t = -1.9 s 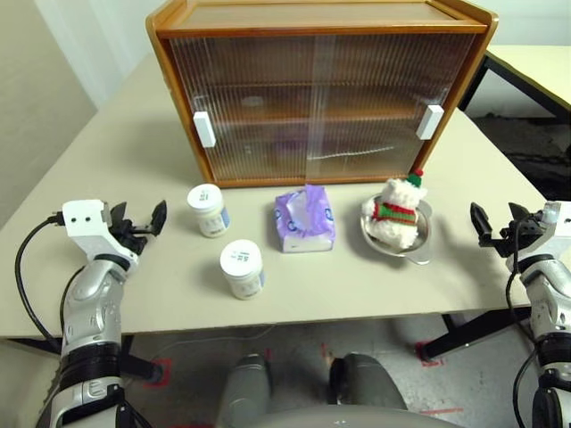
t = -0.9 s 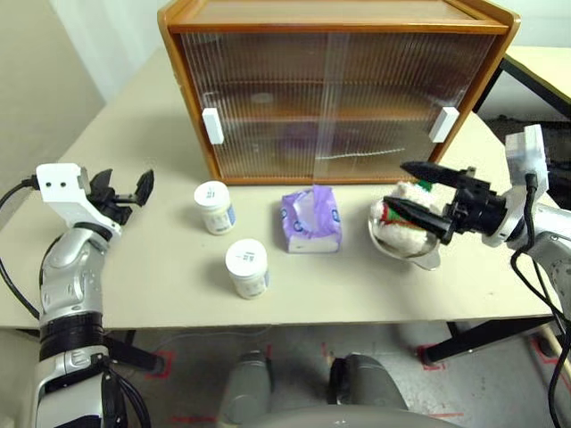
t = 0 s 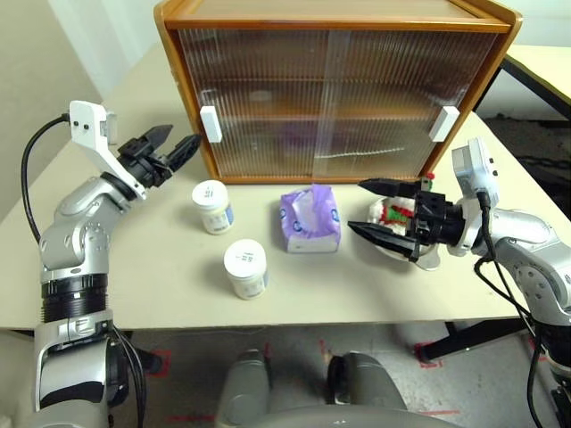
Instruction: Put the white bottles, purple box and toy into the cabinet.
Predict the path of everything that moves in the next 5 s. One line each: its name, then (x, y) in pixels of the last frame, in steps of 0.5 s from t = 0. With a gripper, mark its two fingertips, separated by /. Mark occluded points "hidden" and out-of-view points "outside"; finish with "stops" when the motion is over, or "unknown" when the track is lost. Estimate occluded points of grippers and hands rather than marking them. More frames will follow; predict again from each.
ribbed sliding cabinet door: (267, 101) (266, 101) (268, 101) (284, 101) (293, 101) (300, 99) (311, 101) (313, 100) (335, 98) stops
white bottle: (213, 207) (212, 207) (212, 207) (208, 208) (205, 210) (203, 211) (207, 208) (204, 210) (202, 211) stops
white bottle: (246, 269) (246, 269) (246, 269) (242, 270) (239, 270) (237, 269) (242, 267) (239, 269) (236, 270) stops
left gripper: (173, 125)/(201, 134) (189, 120)/(199, 124) (201, 122)/(205, 124) (223, 126)/(228, 129) (239, 126)/(243, 128) (252, 123)/(256, 126) (236, 124)/(241, 127) (252, 117)/(257, 119) (277, 118)/(281, 120) stops
right gripper: (347, 223)/(358, 184) (345, 218)/(358, 180) (347, 206)/(363, 171) (351, 195)/(369, 162) (353, 189)/(372, 157) (355, 184)/(375, 152) (354, 180)/(374, 149) (356, 180)/(376, 149) (359, 180)/(380, 150) (359, 181)/(380, 150) (362, 177)/(385, 145)

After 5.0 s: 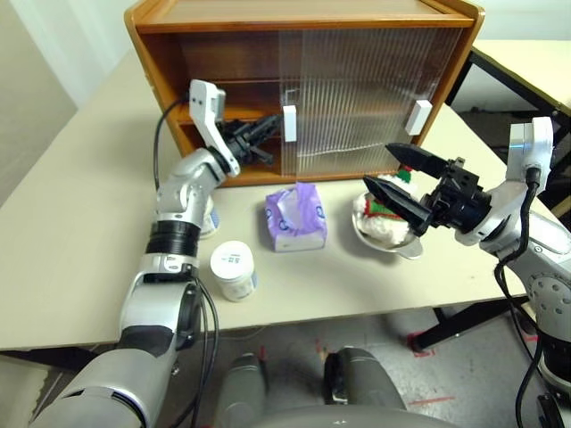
ribbed sliding cabinet door: (338, 97) (342, 99) (364, 101) (375, 102) (375, 101) (367, 101) (359, 100) (361, 100) (359, 100) (352, 99) (344, 97)
white bottle: (198, 213) (201, 211) (217, 204) (226, 200) (225, 200) (222, 202) (218, 201) (220, 200) (229, 187) (235, 174) (239, 164)
white bottle: (234, 271) (236, 270) (249, 265) (256, 261) (255, 261) (251, 264) (246, 266) (247, 265) (246, 265) (242, 267) (237, 269)
left gripper: (277, 114)/(282, 117) (233, 117)/(237, 120) (192, 164)/(211, 177) (186, 191)/(209, 211) (205, 201)/(227, 222) (216, 197)/(240, 218) (214, 197)/(238, 214) (215, 196)/(239, 210) (223, 185)/(247, 197) (229, 173)/(253, 183) (231, 163)/(257, 171)
right gripper: (362, 177)/(385, 145) (352, 173)/(371, 143) (346, 177)/(360, 146) (344, 177)/(355, 145) (347, 173)/(359, 141) (351, 170)/(364, 138) (351, 170)/(366, 138) (351, 170)/(367, 138) (350, 169)/(367, 137) (351, 172)/(368, 140) (352, 176)/(370, 144)

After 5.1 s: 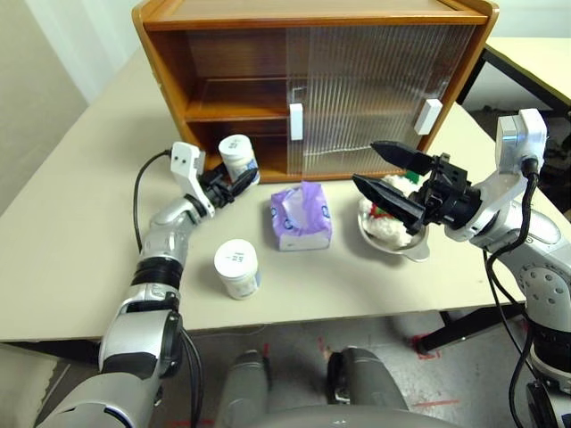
ribbed sliding cabinet door: (344, 97) (339, 96) (335, 95) stops
white bottle: (240, 161) (244, 160) (239, 156) (236, 153) (236, 151) stops
left gripper: (232, 160)/(258, 168) (236, 158)/(261, 165) (228, 157)/(255, 160) (224, 155)/(251, 157) (224, 153)/(251, 155) (225, 153)/(252, 154) (225, 152)/(252, 154) (221, 152)/(255, 154) (217, 152)/(252, 152) (213, 152)/(246, 151) (212, 155)/(241, 157)
right gripper: (352, 176)/(370, 144) (353, 173)/(372, 143) (353, 173)/(372, 142) (356, 171)/(375, 140) (359, 169)/(379, 139) (359, 171)/(380, 141) (359, 172)/(380, 141) (360, 173)/(381, 142) (360, 171)/(381, 139) (359, 167)/(378, 136) (355, 165)/(374, 135)

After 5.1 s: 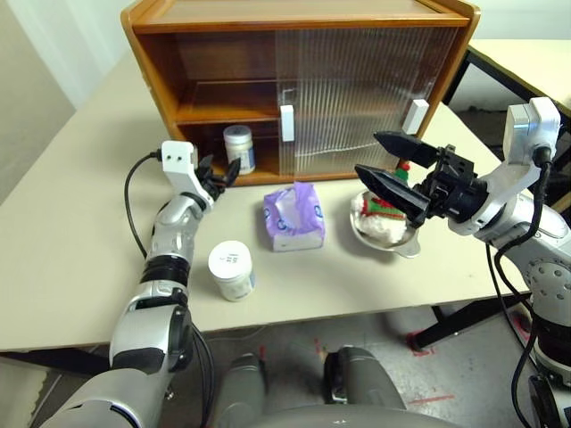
ribbed sliding cabinet door: (335, 97) (340, 98) (337, 97) (339, 97) (339, 97) (339, 97) (334, 97) (329, 96) (330, 98) (338, 99) (352, 100)
white bottle: (240, 150) (245, 149) (243, 149) (250, 148) (255, 147) (260, 146) (261, 145) (262, 144) (263, 144) (270, 144) (281, 142)
left gripper: (212, 155)/(240, 158) (219, 159)/(225, 160) (224, 156)/(229, 157) (230, 158)/(236, 159) (236, 156)/(241, 156) (243, 156)/(248, 157) (245, 157)/(250, 157) (244, 156)/(249, 157) (222, 154)/(237, 157) (199, 162)/(226, 173) (196, 193)/(214, 217)
right gripper: (354, 165)/(373, 135) (352, 166)/(372, 135) (352, 165)/(373, 135) (356, 164)/(375, 133) (358, 163)/(378, 132) (358, 163)/(378, 133) (358, 163)/(379, 133) (358, 163)/(380, 133) (356, 163)/(377, 133) (353, 169)/(371, 138) (350, 180)/(365, 148)

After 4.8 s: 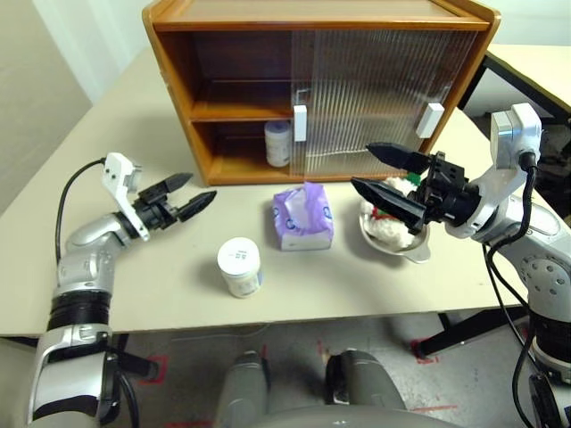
ribbed sliding cabinet door: (349, 100) (356, 100) (360, 101) (359, 100) (347, 97) stops
white bottle: (240, 267) (244, 266) (247, 265) (247, 265) (241, 266) (240, 266) (248, 248) (252, 210) (249, 184) (244, 175) (234, 164)
left gripper: (193, 174)/(217, 191) (200, 222)/(210, 256) (220, 235)/(221, 278) (238, 243)/(237, 285) (243, 246)/(246, 290) (246, 248)/(249, 291) (251, 238)/(259, 270) (253, 208)/(268, 227) (247, 182)/(268, 194) (237, 173)/(263, 182) (224, 164)/(251, 168)

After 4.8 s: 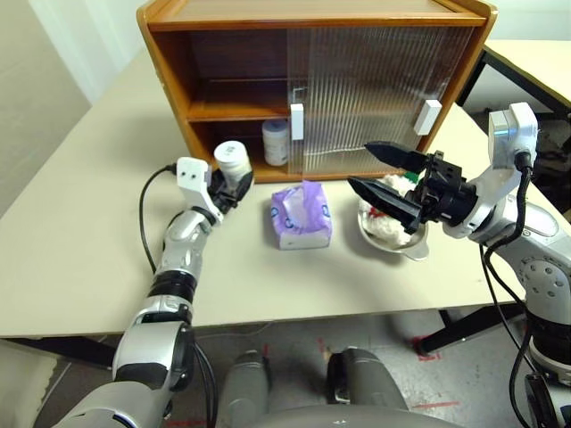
ribbed sliding cabinet door: (344, 97) (343, 97) (342, 96) (336, 96) (324, 95) (315, 95) (314, 95) (314, 95) (324, 96) (337, 97) (348, 99)
white bottle: (276, 142) (274, 142) (272, 142) (267, 142) (257, 144) (251, 144) (251, 144) (251, 144) (259, 143) (269, 141) (278, 141)
white bottle: (235, 167) (233, 160) (231, 154) (229, 150) (227, 150) (222, 150) (217, 151) (212, 152) (218, 150) (228, 147) (237, 146)
left gripper: (225, 167)/(252, 171) (222, 161)/(250, 164) (220, 155)/(247, 157) (218, 152)/(245, 153) (215, 152)/(243, 152) (210, 152)/(238, 153) (202, 153)/(233, 154) (195, 154)/(228, 155) (197, 164)/(233, 164) (209, 170)/(242, 174) (233, 177)/(260, 195)
right gripper: (347, 178)/(364, 144) (347, 178)/(364, 145) (346, 178)/(363, 145) (350, 179)/(369, 147) (360, 180)/(383, 150) (365, 180)/(389, 150) (366, 178)/(390, 147) (367, 176)/(391, 144) (356, 174)/(376, 143) (347, 173)/(363, 141) (342, 172)/(358, 141)

